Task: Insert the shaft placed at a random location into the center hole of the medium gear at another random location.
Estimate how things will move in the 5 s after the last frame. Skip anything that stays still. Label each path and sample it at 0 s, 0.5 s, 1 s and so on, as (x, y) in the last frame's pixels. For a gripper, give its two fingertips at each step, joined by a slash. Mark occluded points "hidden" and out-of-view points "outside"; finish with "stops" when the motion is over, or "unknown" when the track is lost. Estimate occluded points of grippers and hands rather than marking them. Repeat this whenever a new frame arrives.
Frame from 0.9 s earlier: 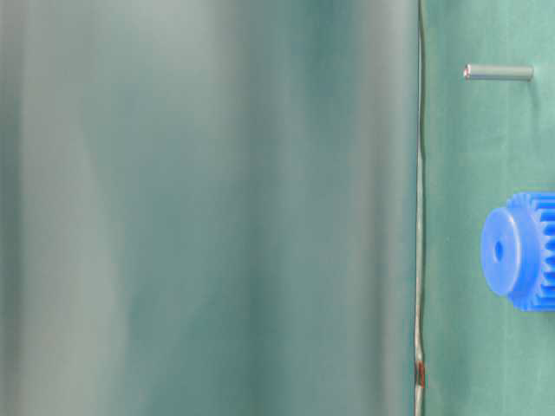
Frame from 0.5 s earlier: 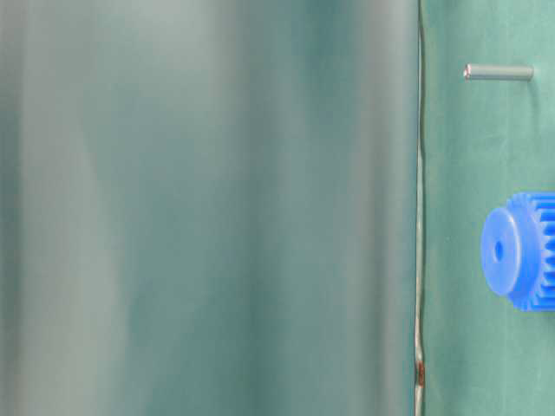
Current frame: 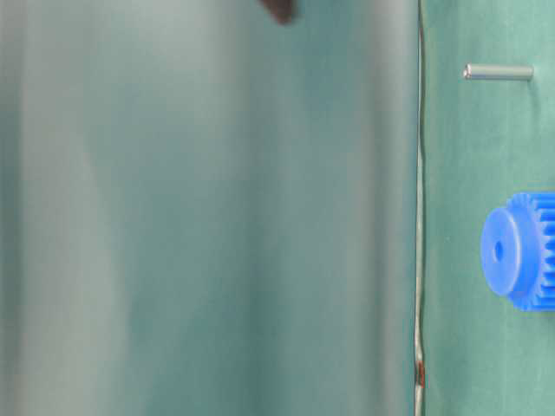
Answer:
silver metal shaft: (499, 72) (499, 72) (499, 72) (498, 70) (478, 76) (440, 83) (430, 110) (438, 183) (438, 232) (454, 242) (458, 244)
black robot gripper: (284, 23)/(287, 16) (398, 64)/(383, 57) (467, 88)/(443, 81) (466, 85)/(453, 81) (443, 89)/(438, 86) (404, 96)/(400, 93) (396, 124)/(392, 120) (403, 197)/(399, 193) (401, 246)/(398, 242) (416, 257)/(412, 253) (420, 262)/(416, 257)

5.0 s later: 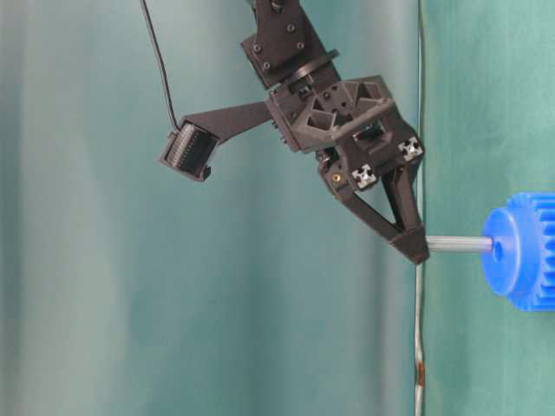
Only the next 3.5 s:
silver metal shaft: (458, 244) (436, 250) (454, 249) (473, 248) (491, 248) (510, 248) stops
black robot gripper: (420, 262)/(416, 257) (396, 266)/(394, 262) (419, 265)/(416, 261) (442, 264)/(438, 260) (462, 265)/(458, 260) (481, 265)/(478, 261) (486, 272)/(476, 259) (488, 281)/(471, 257)

